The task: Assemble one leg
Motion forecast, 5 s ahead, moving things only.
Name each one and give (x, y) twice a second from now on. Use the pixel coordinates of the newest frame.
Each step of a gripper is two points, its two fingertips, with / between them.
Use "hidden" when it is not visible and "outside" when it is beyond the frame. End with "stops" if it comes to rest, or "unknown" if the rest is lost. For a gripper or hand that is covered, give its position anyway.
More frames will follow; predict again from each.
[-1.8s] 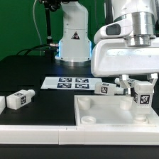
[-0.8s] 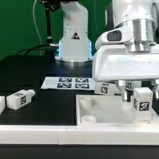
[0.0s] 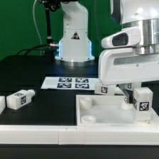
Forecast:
gripper: (132, 103)/outside (125, 102)/(155, 98) (127, 101)/(152, 99) (133, 100)/(147, 100) (137, 99)/(147, 103) (140, 99)/(147, 103) (134, 99)/outside (131, 100)/outside (138, 100)/(154, 101) (136, 100)/(150, 103) (139, 100)/(146, 104)

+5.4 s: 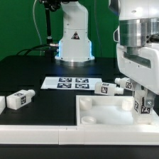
gripper: (140, 100)/(147, 104) (134, 99)/outside (131, 103)/outside (138, 104)/(155, 105) (139, 103)/(152, 106) (140, 103)/(150, 107) (146, 104)/(149, 108) (142, 101)/(153, 109) (135, 101)/outside (136, 102)/outside (140, 102)/(150, 106)

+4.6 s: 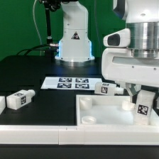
white table leg with tags: (144, 109) (142, 108) (143, 109) (144, 109) (144, 109) (143, 109) (140, 109) (124, 105) (113, 104) (111, 106) (111, 106)
white square tabletop: (113, 114) (113, 114) (113, 114) (113, 115) (113, 115) (112, 114) (111, 114) (101, 107) (96, 107) (95, 110) (95, 110)
gripper: (135, 102)/outside (140, 102)/(150, 106) (145, 103)/(148, 108) (136, 100)/(158, 107) (129, 102)/outside (128, 105)/(157, 106) (135, 105)/(149, 106) (119, 100)/(129, 105) (107, 99)/(114, 104) (101, 97)/(120, 106) (95, 93)/(125, 101)

